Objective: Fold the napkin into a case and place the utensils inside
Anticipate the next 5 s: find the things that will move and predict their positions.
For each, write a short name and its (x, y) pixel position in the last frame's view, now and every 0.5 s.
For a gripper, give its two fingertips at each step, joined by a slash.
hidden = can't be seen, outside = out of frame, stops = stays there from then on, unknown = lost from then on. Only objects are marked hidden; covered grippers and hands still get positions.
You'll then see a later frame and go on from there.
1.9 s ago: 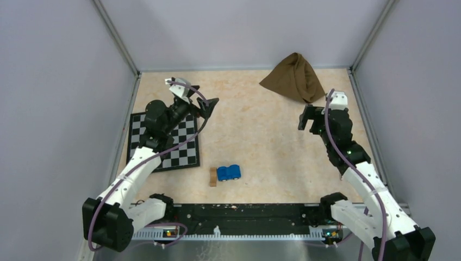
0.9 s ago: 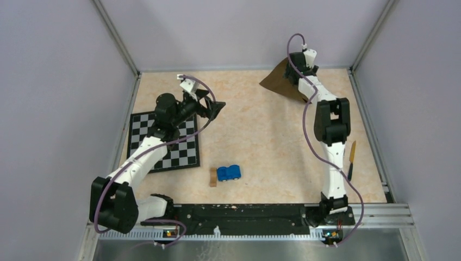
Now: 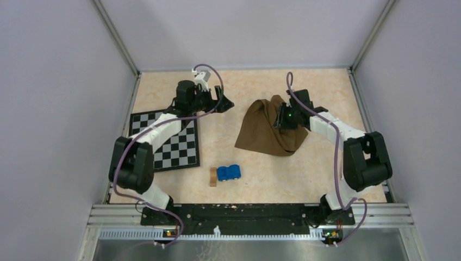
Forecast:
brown cloth napkin: (272, 128) (272, 128) (272, 127) (271, 122) (269, 109) (264, 116) (278, 121) (292, 126) (298, 128) (281, 120) (272, 120)
robot's left gripper: (220, 105)/(233, 105) (232, 131)/(243, 130) (233, 133)/(246, 131) (246, 130)/(250, 131) (231, 87)/(231, 87) (227, 56)/(227, 56) (217, 56)/(235, 60) (241, 93)/(256, 96) (259, 132)/(272, 135) (237, 135)/(252, 134) (229, 137)/(245, 136)
robot's right gripper: (274, 126)/(280, 127) (264, 102)/(272, 102) (267, 108)/(267, 108) (273, 93)/(274, 93) (304, 86)/(304, 86) (312, 64)/(312, 64) (321, 73)/(335, 72) (302, 97)/(316, 99) (280, 124)/(291, 127) (261, 117)/(271, 117) (259, 111)/(273, 111)

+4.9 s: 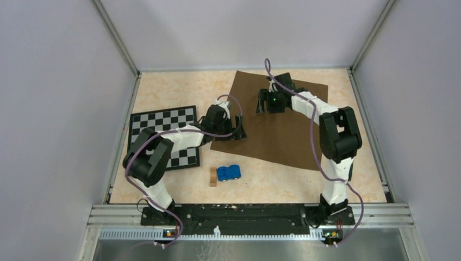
robot's left gripper: (230, 137)/(246, 136) (228, 118)/(243, 121) (221, 122)/(235, 127) (221, 125)/(235, 130) (218, 127)/(234, 128) (212, 149)/(229, 141) (210, 154)/(218, 149) (209, 149)/(217, 144) (211, 150)/(217, 146) (215, 147)/(215, 147) (213, 108)/(213, 108)
robot's right gripper: (257, 113)/(269, 112) (314, 137)/(326, 147) (316, 164)/(324, 172) (315, 162)/(322, 170) (315, 164)/(319, 168) (317, 165)/(317, 166) (316, 163)/(316, 164) (316, 162)/(316, 162) (316, 162)/(316, 162) (316, 162)/(316, 162) (338, 120)/(338, 120)

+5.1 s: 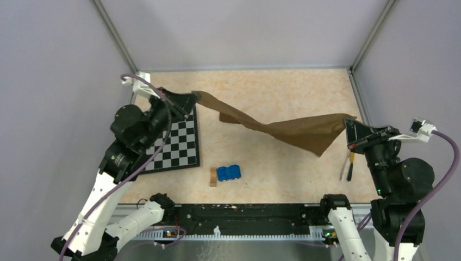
brown cloth napkin: (281, 127) (268, 121) (274, 115) (272, 118) (272, 122) (272, 124) (272, 125) (271, 126) (271, 126) (271, 125) (270, 116)
robot's left gripper: (200, 93)/(200, 93) (228, 42)/(228, 42) (237, 67)/(237, 67) (227, 92)/(227, 92) (224, 119)/(224, 119) (224, 123)/(224, 123) (225, 125)/(225, 125) (226, 130)/(226, 130) (224, 132)/(224, 132) (225, 124)/(225, 124) (230, 63)/(230, 63)
robot's right gripper: (348, 116)/(348, 116) (340, 81)/(340, 81) (325, 89)/(325, 89) (319, 106)/(319, 106) (317, 128)/(317, 128) (318, 132)/(318, 132) (320, 132)/(321, 132) (320, 136)/(320, 136) (319, 138)/(319, 138) (319, 137)/(319, 137) (325, 82)/(325, 82)

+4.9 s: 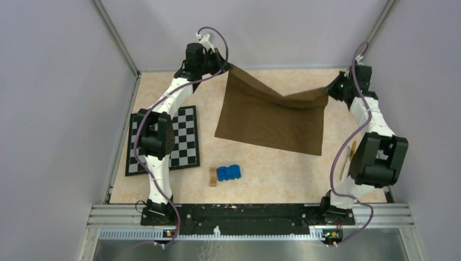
brown cloth napkin: (270, 115) (271, 118) (271, 124) (270, 125) (270, 125) (269, 126) stops
robot's left gripper: (231, 67)/(231, 67) (231, 81)/(231, 81) (223, 124)/(223, 124) (222, 126)/(222, 126) (222, 130)/(222, 130) (220, 132)/(220, 132) (219, 134)/(219, 134) (210, 128)/(219, 126) (220, 134)/(232, 130) (224, 116)/(238, 111) (227, 100)/(237, 94)
robot's right gripper: (324, 89)/(324, 89) (317, 101)/(317, 101) (314, 128)/(314, 128) (314, 131)/(314, 131) (314, 134)/(314, 135) (313, 138)/(313, 138) (313, 141)/(313, 141) (313, 137)/(324, 143) (301, 141)/(310, 148) (301, 121)/(312, 129) (300, 104)/(306, 112)

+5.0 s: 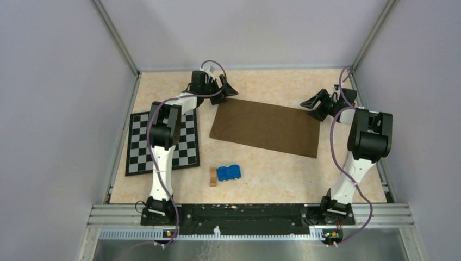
brown cloth napkin: (266, 127) (265, 126) (265, 126) (264, 125) (264, 125) (264, 125) (264, 125) (264, 125) (265, 125) (268, 125) (281, 125)
robot's left gripper: (226, 100)/(237, 93) (222, 95)/(234, 90) (246, 92)/(256, 88) (228, 95)/(236, 90) (223, 93)/(233, 88) (221, 94)/(233, 90) (226, 105)/(238, 103) stops
robot's right gripper: (301, 105)/(307, 113) (310, 105)/(317, 113) (275, 98)/(280, 104) (289, 103)/(292, 109) (318, 102)/(324, 109) (308, 118)/(321, 122) (310, 124)/(322, 127) (309, 132)/(320, 135) (309, 134)/(316, 135) (314, 133)/(314, 133) (329, 127)/(330, 127)

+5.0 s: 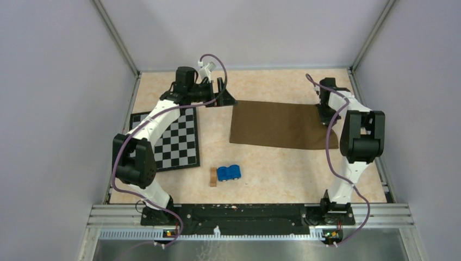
brown cloth napkin: (282, 125) (271, 124) (262, 125) (258, 124) (257, 123) (257, 123) (257, 123) (257, 123) (257, 123) (261, 122) (269, 122)
robot's left gripper: (226, 104)/(237, 102) (224, 103)/(235, 101) (222, 102)/(232, 100) (221, 102)/(232, 100) (221, 102)/(231, 99) (222, 102)/(232, 100) (222, 102)/(232, 100) (222, 103)/(232, 100) (220, 103)/(230, 100) (226, 115)/(238, 112) (240, 97)/(253, 96)
robot's right gripper: (330, 127)/(330, 127) (301, 120)/(301, 120) (256, 130)/(256, 130) (247, 123)/(247, 123) (245, 121)/(245, 121) (245, 121)/(245, 121) (247, 120)/(247, 120) (239, 113)/(245, 116) (248, 119)/(255, 123) (280, 137)/(284, 138) (264, 115)/(268, 116)

